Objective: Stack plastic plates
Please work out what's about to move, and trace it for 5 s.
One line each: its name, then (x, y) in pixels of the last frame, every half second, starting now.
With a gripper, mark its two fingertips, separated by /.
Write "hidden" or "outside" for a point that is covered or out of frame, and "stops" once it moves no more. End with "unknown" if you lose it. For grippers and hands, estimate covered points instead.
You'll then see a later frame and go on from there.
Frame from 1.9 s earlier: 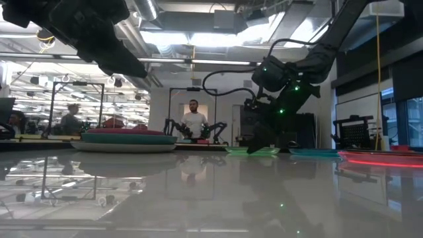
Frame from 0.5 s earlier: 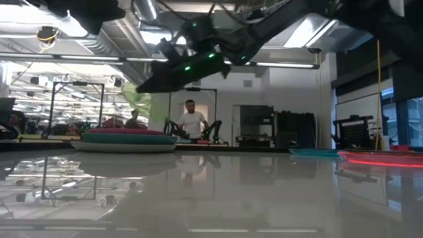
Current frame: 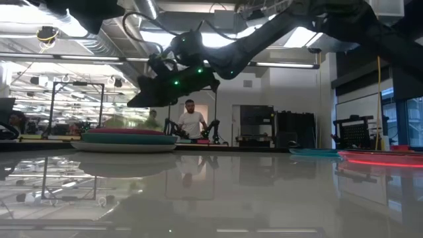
translucent blue plate: (317, 153) (317, 153) (317, 153) (317, 153) (317, 153) (315, 153) (289, 146) (244, 121) (197, 97) (162, 105) (141, 114)
robot's left gripper: (124, 12)/(117, 5) (124, 10)/(118, 1) (124, 10)/(118, 2) (124, 11)/(118, 2) (124, 11)/(119, 2) (124, 12)/(118, 3) (124, 12)/(119, 4) (125, 13)/(119, 5) (122, 5)/outside (112, 11)/(106, 4) (111, 8)/(105, 0)
robot's right gripper: (128, 105)/(131, 106) (139, 80)/(145, 82) (190, 68)/(192, 70) (281, 96)/(282, 96) (300, 145)/(304, 143) (298, 158)/(301, 156) (280, 148)/(280, 148) (228, 105)/(228, 105) (191, 82)/(191, 82) (153, 87)/(153, 87) (134, 99)/(134, 99)

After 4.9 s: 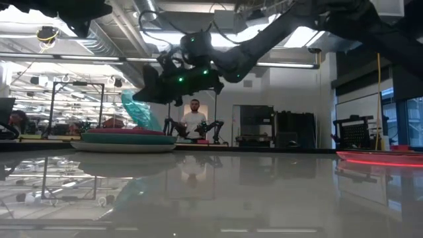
translucent pink plate: (383, 159) (383, 159) (383, 159) (383, 159) (383, 159) (383, 159) (383, 159) (376, 158) (274, 137) (222, 117) (170, 98)
robot's right gripper: (134, 98)/(134, 98) (130, 92)/(135, 95) (133, 71)/(138, 77) (159, 66)/(163, 70) (207, 83)/(210, 85) (286, 110)/(287, 111) (346, 147)/(349, 148) (348, 164)/(350, 162) (272, 126)/(272, 126) (218, 92)/(218, 92) (169, 84)/(169, 84)

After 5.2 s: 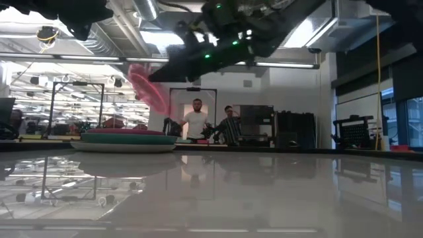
translucent pink plate: (149, 90) (140, 110) (127, 125) hidden hidden hidden hidden hidden hidden hidden hidden
robot's left gripper: (112, 13)/(106, 5) (113, 11)/(107, 3) (113, 11)/(107, 3) outside outside outside outside outside outside outside outside
robot's right gripper: (151, 80)/(151, 80) (135, 100)/(135, 100) (126, 110)/(128, 110) (123, 104)/(131, 105) (136, 80)/(141, 82) (202, 73)/(199, 76) (295, 73)/(290, 79) (372, 110)/(368, 116) (410, 116)/(405, 122) outside outside

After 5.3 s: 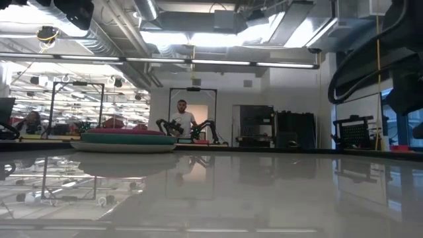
translucent orange plate: hidden (420, 157) (299, 116) (235, 103) (170, 89) (135, 93) hidden hidden hidden hidden hidden
robot's left gripper: outside outside outside outside outside outside outside outside (109, 0)/outside (108, 7)/(107, 6) (97, 14)/(97, 13)
robot's right gripper: outside outside (304, 108)/(304, 108) (241, 94)/(241, 94) (194, 91)/(194, 91) (164, 96)/(164, 96) (155, 107)/(156, 108) (151, 96)/(157, 101) (168, 67)/(171, 70) (243, 50)/(243, 51) (304, 28)/(304, 28)

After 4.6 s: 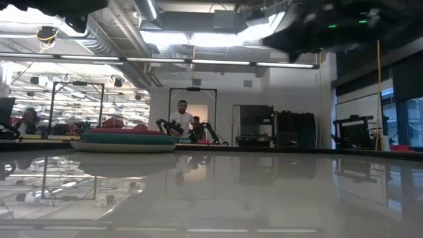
robot's left gripper: (107, 3)/(107, 3) (93, 13)/(93, 13) (90, 22)/(89, 22) (101, 40)/(101, 40) (99, 33)/(99, 33) (102, 35)/(102, 35) (104, 43)/(104, 43) (106, 54)/(106, 54) (110, 57)/(110, 57) stops
robot's right gripper: (258, 43)/(258, 44) (311, 31)/(311, 31) (324, 49)/(324, 49) (328, 51)/(328, 51) (327, 52)/(327, 52) (323, 65)/(323, 65) (326, 71)/(326, 71) stops

